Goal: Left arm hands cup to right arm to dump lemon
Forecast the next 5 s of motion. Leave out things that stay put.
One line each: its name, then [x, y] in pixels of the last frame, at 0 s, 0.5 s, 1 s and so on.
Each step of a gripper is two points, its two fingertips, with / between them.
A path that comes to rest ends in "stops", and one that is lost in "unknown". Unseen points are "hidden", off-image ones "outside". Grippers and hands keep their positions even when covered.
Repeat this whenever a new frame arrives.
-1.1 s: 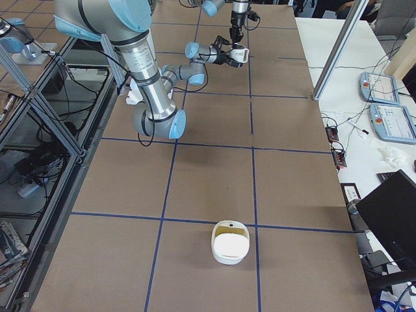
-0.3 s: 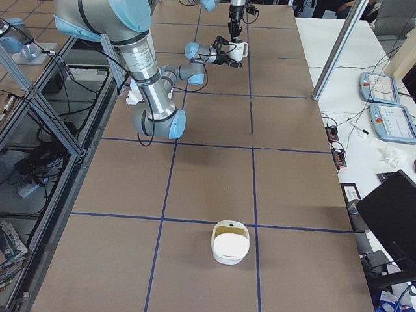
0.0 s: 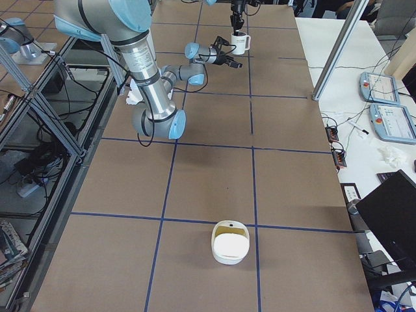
white mug: [240, 44] [246, 33] [243, 28] [237, 24] [233, 24] [229, 30] [229, 32] [228, 34] stops
robot's left gripper: [235, 39]/[235, 39] [243, 29]/[243, 29] [246, 18]/[246, 19] [239, 17]/[239, 17] [232, 18]/[232, 18] [229, 23]/[229, 23] [228, 29]/[228, 29] [229, 30]/[229, 32] [232, 21]/[230, 28] [234, 2]/[231, 9] outside/[225, 2]
robot's right gripper: [234, 60]/[242, 66] [235, 63]/[243, 68] [241, 68]/[249, 75] [253, 86]/[261, 94] [260, 101]/[267, 113] [263, 120]/[269, 136] [258, 139]/[266, 155] [251, 144]/[257, 162] [246, 155]/[253, 173] [227, 186]/[232, 208] [211, 197]/[215, 220]

